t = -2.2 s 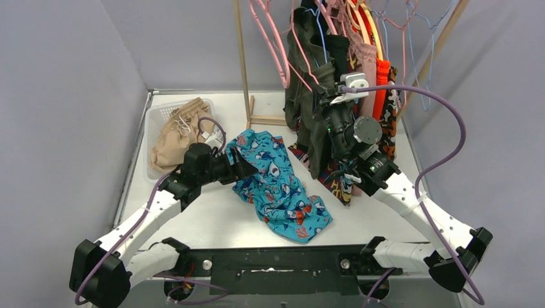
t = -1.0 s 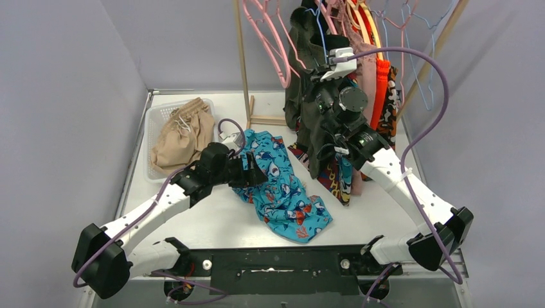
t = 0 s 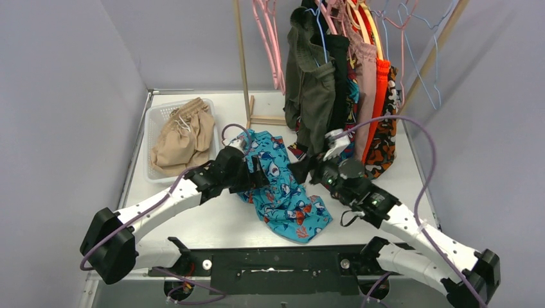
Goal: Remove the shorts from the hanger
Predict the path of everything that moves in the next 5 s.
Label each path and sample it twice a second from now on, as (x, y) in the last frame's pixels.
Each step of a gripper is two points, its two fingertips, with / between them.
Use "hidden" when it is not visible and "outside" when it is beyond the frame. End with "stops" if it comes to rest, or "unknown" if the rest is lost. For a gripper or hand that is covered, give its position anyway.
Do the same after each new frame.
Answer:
blue shark-print shorts: (278, 187) (278, 187) (282, 185) (276, 187) (258, 189) (250, 187) (251, 185) (252, 184) (232, 161) (191, 123) (179, 128)
robot's left gripper: (249, 186)/(267, 182) (248, 190)/(262, 178) (255, 182)/(272, 174) (253, 190)/(254, 190) (235, 159)/(236, 159) (248, 186)/(264, 192) (247, 182)/(266, 188) (257, 183)/(259, 184) (228, 124)/(231, 124) (163, 78)/(167, 78) (167, 113)/(170, 112)
robot's right gripper: (289, 165)/(305, 160) (281, 182)/(301, 173) (298, 181)/(318, 176) (301, 180)/(322, 176) (302, 178)/(324, 175) (303, 178)/(324, 176) (302, 179)/(323, 177) (303, 181)/(324, 179) (307, 177)/(329, 177) stops

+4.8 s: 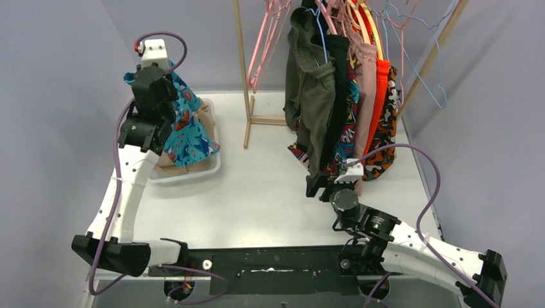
blue shark-print shorts: (178, 121) (180, 143) (181, 146) (182, 146) (180, 145) (180, 143) (180, 142) (176, 140) stops
robot's left gripper: (156, 80)/(160, 80) (167, 132)/(170, 131) (169, 116)/(172, 115) (172, 132)/(177, 130) (153, 114)/(171, 108) (168, 138)/(179, 133) (171, 144)/(182, 136) (195, 123)/(213, 118) (224, 161)/(242, 163) (224, 170)/(242, 172) (224, 172)/(242, 175)
robot's right gripper: (309, 176)/(331, 176) (313, 175)/(334, 176) (311, 176)/(333, 177) (311, 172)/(333, 172) (310, 168)/(332, 168) (307, 169)/(330, 170) (322, 134)/(348, 139) (317, 117)/(339, 118) (335, 86)/(349, 87) (329, 79)/(343, 80) (325, 76)/(339, 76)

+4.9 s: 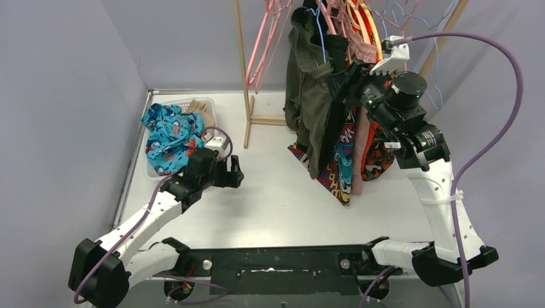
olive green shorts: (309, 92) (309, 92) (308, 91) (305, 87) (300, 75) (298, 75) (309, 95) (308, 141) (292, 161) (281, 167) (275, 171)
blue wire hanger: (315, 31) (316, 32) (314, 31) (310, 27) (307, 22) (305, 27) (320, 42) (311, 110) (287, 152) (269, 168) (261, 173)
robot's left gripper: (224, 172)/(242, 175) (224, 174)/(241, 178) (224, 174)/(241, 179) (224, 175)/(241, 180) (224, 175)/(241, 180) (224, 175)/(241, 180) (224, 175)/(241, 180) (217, 170)/(235, 173) (205, 169)/(226, 170) (225, 163)/(242, 165) (246, 154)/(258, 157)
robot's right gripper: (328, 76)/(341, 77) (319, 76)/(336, 77) (311, 62)/(325, 61) (317, 55)/(318, 54) (318, 49)/(319, 49) (314, 49)/(315, 49) (328, 68)/(329, 68) (325, 141)/(326, 140) (304, 178)/(305, 178) (289, 182)/(290, 182) (281, 189)/(281, 188)

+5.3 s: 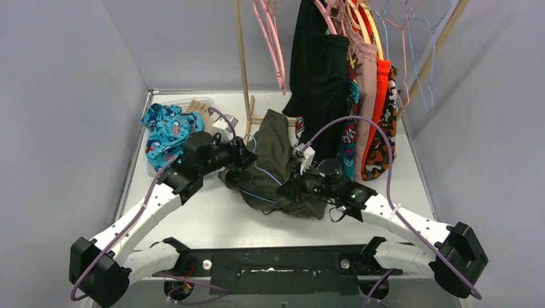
olive green shorts: (272, 173) (271, 174) (270, 174) (269, 174) (265, 175) (262, 176) (261, 175) (262, 175) (265, 179) (264, 184) (265, 187)
blue wire hanger: (256, 177) (256, 178) (255, 178) (255, 178) (249, 178) (244, 178) (246, 175) (253, 168) (259, 165) (257, 170) (257, 177)
robot's left gripper: (250, 153)/(257, 156) (253, 153)/(255, 154) (253, 155)/(255, 156) (254, 154)/(255, 154) (245, 153)/(245, 153) (239, 155)/(239, 155) (238, 153)/(238, 153) (238, 139)/(239, 139) (235, 132)/(235, 132) (234, 147)/(234, 147) (236, 149)/(236, 149)
robot's right gripper: (277, 190)/(278, 190) (275, 192)/(275, 192) (275, 190)/(275, 190) (275, 191)/(275, 191) (269, 185)/(277, 178) (272, 188)/(281, 182) (284, 186)/(284, 185) (300, 183)/(301, 183) (309, 186)/(309, 186) (312, 175)/(317, 174) (291, 182)/(305, 175)

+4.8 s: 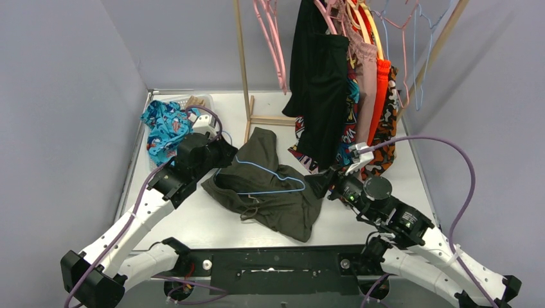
blue wire hanger: (256, 176) (257, 177) (266, 172) (294, 156) (316, 122) (313, 82) (317, 45) (301, 26) (297, 34) (292, 36) (292, 41)
robot's left gripper: (235, 149)/(235, 149) (237, 149)/(237, 149) (239, 150)/(247, 151) (235, 149)/(250, 152) (230, 152)/(248, 154) (225, 157)/(244, 159) (224, 160)/(243, 161) (224, 160)/(243, 161) (223, 162)/(242, 163) (224, 162)/(243, 163) (219, 164)/(238, 162)
robot's right gripper: (306, 176)/(318, 172) (285, 185)/(290, 182) (300, 185)/(300, 185) (326, 182)/(326, 182) (335, 154)/(335, 154) (330, 122)/(330, 122) (332, 85)/(332, 85) (317, 63)/(317, 63) (310, 73)/(312, 73) (301, 75)/(307, 73) (316, 106)/(335, 102)

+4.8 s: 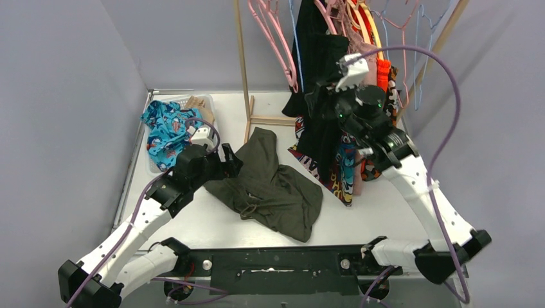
olive green shorts: (266, 189) (266, 189) (266, 189) (267, 189) (267, 189) (248, 179) (255, 190) (260, 197) (254, 192) (243, 182) (216, 161)
pink wire hanger: (280, 43) (273, 44) stops
robot's left gripper: (221, 163)/(241, 162) (226, 175)/(244, 171) (240, 192)/(258, 185) (248, 193)/(267, 185) (256, 196)/(256, 196) (240, 158)/(240, 158) (255, 184)/(265, 189) (256, 193)/(273, 200) (261, 199)/(262, 199) (237, 164)/(238, 164) (207, 141)/(209, 141)
robot's right gripper: (309, 95)/(327, 90) (286, 166)/(299, 155) (278, 197)/(292, 184) (280, 194)/(297, 181) (289, 187)/(308, 177) (301, 180)/(323, 175) (309, 180)/(330, 178) (326, 184)/(347, 188) (313, 180)/(336, 183) (298, 177)/(320, 178) (301, 179)/(322, 180)

